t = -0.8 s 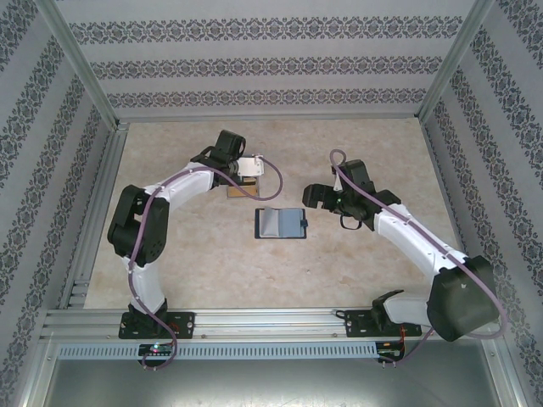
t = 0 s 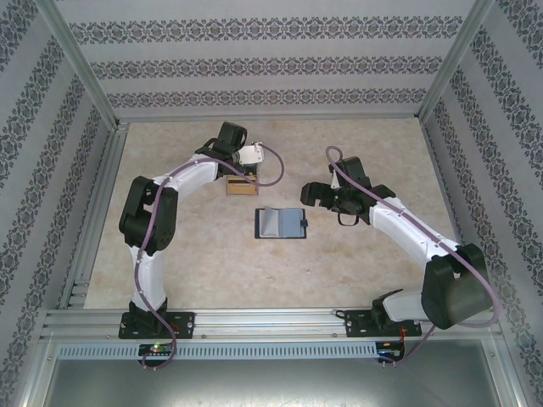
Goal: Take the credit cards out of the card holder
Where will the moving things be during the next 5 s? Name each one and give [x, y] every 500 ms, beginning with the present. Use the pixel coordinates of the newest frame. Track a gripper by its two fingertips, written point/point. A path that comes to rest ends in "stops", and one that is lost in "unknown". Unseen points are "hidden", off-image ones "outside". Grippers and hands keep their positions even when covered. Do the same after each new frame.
robot's left gripper: [239, 152]/[240, 157] [238, 146]/[239, 151] [221, 127]/[246, 146] [199, 161]/[228, 155] [202, 206]/[225, 195] [259, 224]/[265, 221] [279, 229]/[285, 227] [235, 207]/[260, 200] [142, 207]/[173, 194] [130, 204]/[159, 194] [152, 198]/[179, 192]
robot's right gripper: [307, 188]/[334, 194] [307, 188]/[333, 195] [302, 189]/[329, 195] [291, 200]/[317, 204] [290, 207]/[316, 210] [297, 215]/[304, 216] [296, 217]/[304, 217] [301, 203]/[318, 206] [336, 177]/[363, 186] [358, 176]/[389, 182] [359, 183]/[388, 188]

